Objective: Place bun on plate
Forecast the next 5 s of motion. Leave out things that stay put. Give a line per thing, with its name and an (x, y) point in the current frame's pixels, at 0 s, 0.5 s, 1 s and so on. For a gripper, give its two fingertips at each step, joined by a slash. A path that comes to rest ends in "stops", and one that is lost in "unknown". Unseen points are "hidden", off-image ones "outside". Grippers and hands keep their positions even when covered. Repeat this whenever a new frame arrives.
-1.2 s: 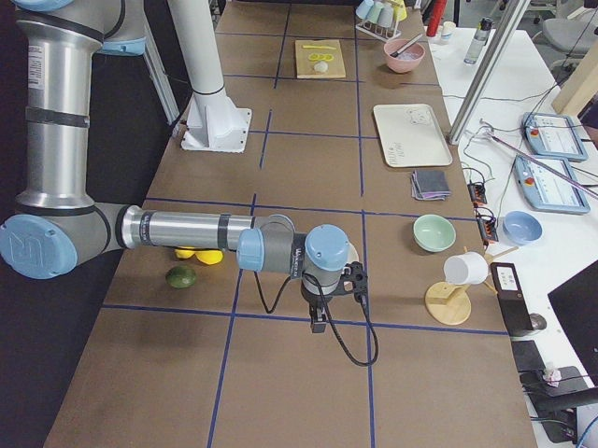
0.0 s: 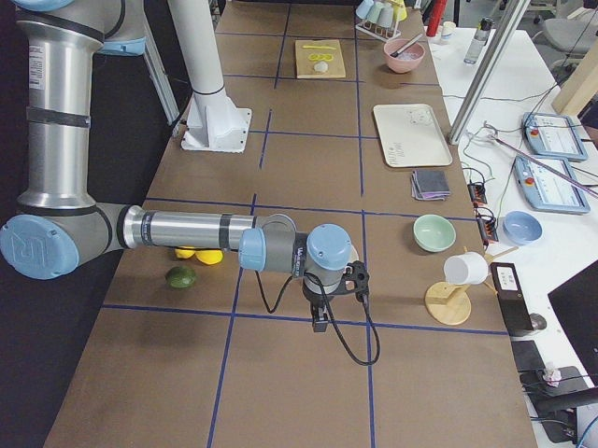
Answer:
round cream plate: (333, 254) (333, 254) (333, 254) (333, 254) (333, 241) (333, 228) (334, 215) (330, 177) (326, 137) (325, 133) (325, 132)
right gripper: (320, 331)/(320, 325) (320, 324)/(320, 318) (321, 317)/(321, 311) (321, 310)/(321, 305) (323, 292)/(323, 287) (325, 274)/(325, 268) (327, 255)/(327, 249) (325, 209)/(325, 204) (323, 160)/(323, 155) (321, 154)/(321, 149) (324, 164)/(324, 160)

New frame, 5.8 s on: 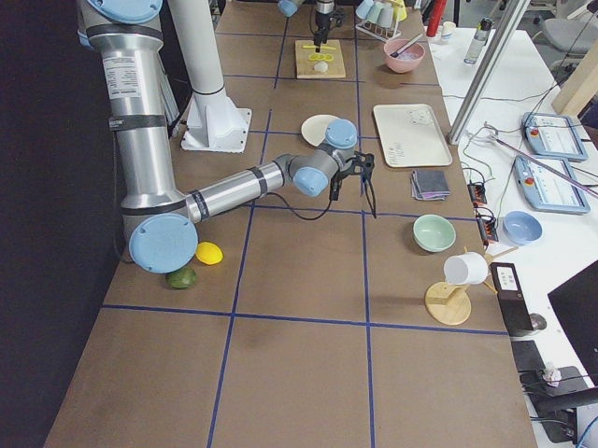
small white bun: (320, 67) (320, 67) (320, 67) (321, 68) (323, 69) (324, 70) (310, 107) (313, 117) (318, 123) (323, 130) (324, 131)
left gripper: (318, 53)/(318, 49) (317, 61)/(317, 55) (317, 68)/(317, 62) (318, 72)/(318, 66) (321, 73)/(321, 67) (323, 74)/(323, 68) (309, 111)/(309, 104) (311, 120)/(311, 113) (316, 125)/(316, 119) (321, 131)/(321, 124) (334, 110)/(333, 105)
right gripper: (334, 201)/(335, 196) (333, 207)/(334, 202) (332, 213)/(333, 209) (332, 217)/(332, 212) (331, 217)/(332, 212) (331, 217)/(332, 213) (326, 218)/(327, 214) (325, 218)/(326, 214) (325, 218)/(326, 214) (325, 218)/(326, 214) (332, 225)/(332, 219)

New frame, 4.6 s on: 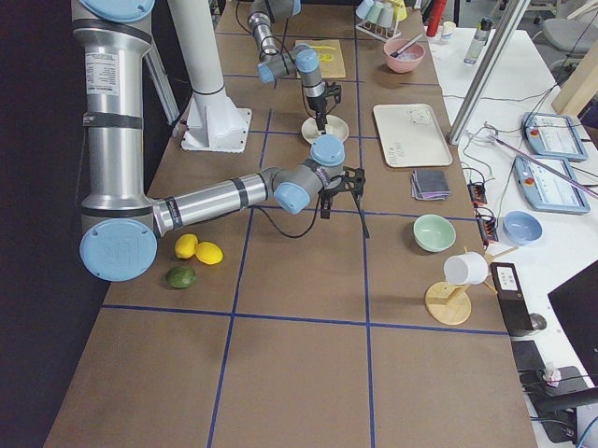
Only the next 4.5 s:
left gripper: (321, 132)/(321, 125) (336, 105)/(336, 101) outside outside outside outside outside outside outside outside
right gripper: (325, 218)/(326, 214) (333, 226)/(333, 220) (338, 252)/(338, 246) (341, 290)/(340, 284) (343, 315)/(342, 308) (343, 317)/(343, 310) (340, 321)/(340, 315) (333, 328)/(333, 321) (334, 331)/(334, 324) (338, 332)/(337, 326)

